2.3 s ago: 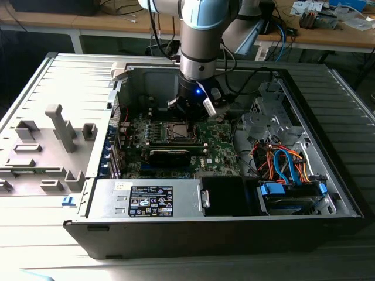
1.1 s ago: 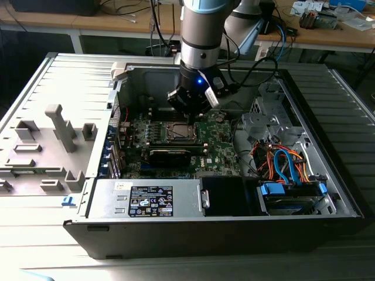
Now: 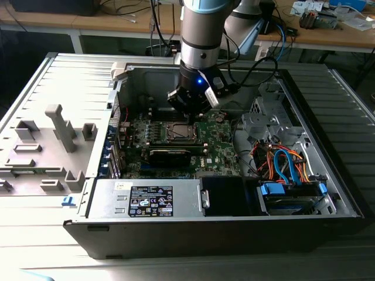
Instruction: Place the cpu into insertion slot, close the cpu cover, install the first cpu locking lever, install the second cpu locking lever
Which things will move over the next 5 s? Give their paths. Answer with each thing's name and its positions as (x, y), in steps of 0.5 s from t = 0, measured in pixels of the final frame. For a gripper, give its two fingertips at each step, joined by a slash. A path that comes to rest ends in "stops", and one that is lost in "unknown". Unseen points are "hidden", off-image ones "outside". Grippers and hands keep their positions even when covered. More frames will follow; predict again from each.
gripper: (191, 123)/(190, 123) (191, 124)/(191, 124) (192, 125)/(191, 125) (193, 128)/(192, 128) (194, 131)/(194, 131) (194, 134)/(194, 134) (193, 134)/(193, 134) (191, 134)/(191, 134) (189, 135)/(189, 135) (185, 136)/(184, 136) (181, 137)/(181, 137)

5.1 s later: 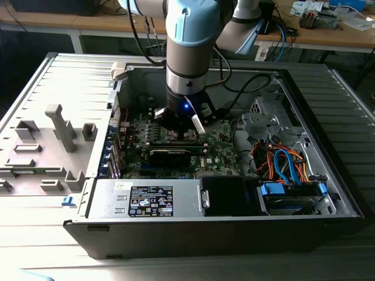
gripper: (180, 137)/(180, 137) (177, 137)/(177, 137) (174, 138)/(174, 138) (173, 139)/(172, 139) (170, 137)/(170, 137) (166, 139)/(166, 139) stops

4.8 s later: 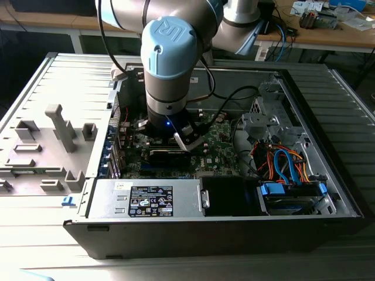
gripper: (166, 141)/(166, 141) (166, 141)/(166, 141) (166, 140)/(166, 140) (166, 141)/(165, 141) (166, 141)/(165, 141) (166, 141)/(165, 141) (167, 138)/(166, 138) (171, 138)/(171, 138) (175, 136)/(175, 136) (178, 131)/(178, 131) (181, 131)/(181, 131)

